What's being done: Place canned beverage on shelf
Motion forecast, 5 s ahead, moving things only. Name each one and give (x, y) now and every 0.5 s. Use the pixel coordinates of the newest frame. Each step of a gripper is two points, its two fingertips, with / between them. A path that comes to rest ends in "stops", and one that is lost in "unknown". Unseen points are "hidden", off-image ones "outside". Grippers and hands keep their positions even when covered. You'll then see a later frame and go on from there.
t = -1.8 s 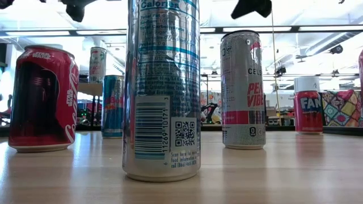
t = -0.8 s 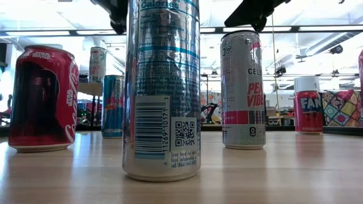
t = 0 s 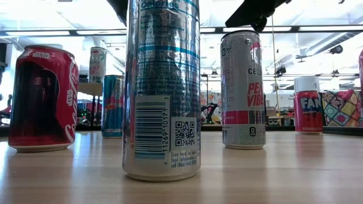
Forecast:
red Fanta can: hidden hidden hidden hidden hidden hidden hidden (123, 40) (121, 51) (120, 59) (121, 62)
robot's left gripper: (165, 61)/(165, 59) (168, 82)/(169, 81) (173, 75)/(174, 73) (169, 84)/(169, 84) (172, 93)/(172, 94) (170, 87)/(170, 86) (154, 27)/(150, 20) (129, 26)/(123, 23) (128, 45)/(122, 44) (125, 51)/(121, 51) (126, 54)/(122, 54)
robot's right gripper: (226, 26)/(226, 26) (227, 25)/(227, 25) (227, 26)/(227, 26) (228, 29)/(228, 29) (228, 29)/(228, 29) (227, 27)/(227, 27) (227, 27)/(227, 28) (222, 19)/(222, 19) (214, 10)/(214, 10) stops

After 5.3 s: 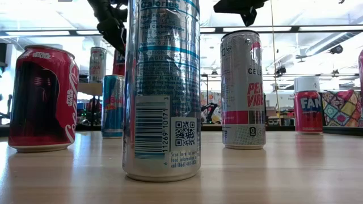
robot's left gripper: (128, 55)/(125, 55) (128, 52)/(125, 52) (127, 52)/(125, 52) (127, 53)/(124, 52) (126, 36)/(125, 34) (124, 15)/(126, 6) (107, 25)/(108, 21) (100, 45)/(100, 45) (107, 42)/(107, 42) (108, 50)/(108, 50) (113, 55)/(113, 55)
robot's right gripper: (214, 10)/(214, 10) (214, 11)/(214, 11) (214, 11)/(214, 11) (215, 12)/(215, 12) (215, 12)/(215, 12) (209, 4)/(209, 4) (188, 19)/(188, 19) (157, 32)/(157, 32) (145, 44)/(145, 44) (138, 51)/(138, 51) (139, 52)/(139, 52)

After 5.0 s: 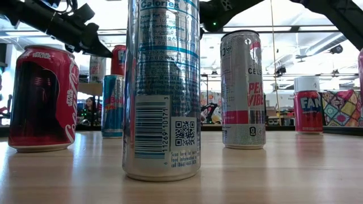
robot's left gripper: (113, 55)/(113, 55) (116, 57)/(116, 57) (116, 55)/(116, 55) (115, 55)/(115, 55) (114, 54)/(114, 54) (112, 57)/(112, 57) (110, 57)/(110, 57) (108, 54)/(108, 54) (116, 35)/(116, 35) (123, 22)/(123, 22) (121, 19)/(121, 19)
robot's right gripper: (139, 52)/(139, 52) (139, 48)/(139, 48) (140, 53)/(140, 53) (139, 54)/(140, 54) (136, 63)/(136, 64) (133, 62)/(133, 62) (130, 63)/(130, 63) (137, 57)/(137, 57) (157, 44)/(157, 44) (171, 43)/(171, 43) (173, 42)/(173, 42)

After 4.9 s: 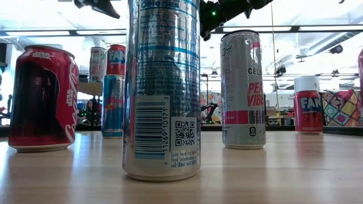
robot's left gripper: (119, 17)/(119, 17) (126, 27)/(126, 27) (122, 34)/(123, 32) (119, 40)/(123, 40) (120, 45)/(123, 43) (122, 51)/(124, 50) (121, 55)/(123, 54) (121, 55)/(120, 56) (121, 55)/(121, 55) (121, 54)/(121, 54) (121, 31)/(125, 27)

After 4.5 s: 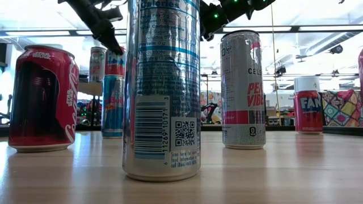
robot's left gripper: (121, 54)/(121, 54) (121, 31)/(125, 27) (117, 26)/(119, 20) (111, 40)/(112, 39) (110, 57)/(110, 57) (114, 59)/(114, 59) (110, 61)/(110, 61) (113, 58)/(113, 58) (112, 62)/(112, 62) (113, 68)/(113, 68) (113, 64)/(113, 64)
robot's right gripper: (177, 43)/(177, 43) (177, 43)/(177, 43) (167, 40)/(167, 40) (165, 39)/(165, 39) (165, 39)/(165, 39) (165, 39)/(165, 39) (166, 40)/(166, 40) stops

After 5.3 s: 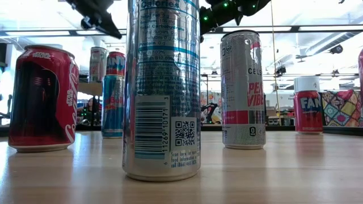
robot's left gripper: (120, 37)/(120, 37) (121, 43)/(121, 43) (122, 49)/(122, 49) (121, 53)/(121, 53) (119, 51)/(119, 51) (116, 50)/(116, 50) (112, 36)/(112, 36) (108, 62)/(108, 62) (112, 61)/(112, 61) (114, 67)/(114, 67) (112, 50)/(112, 50)

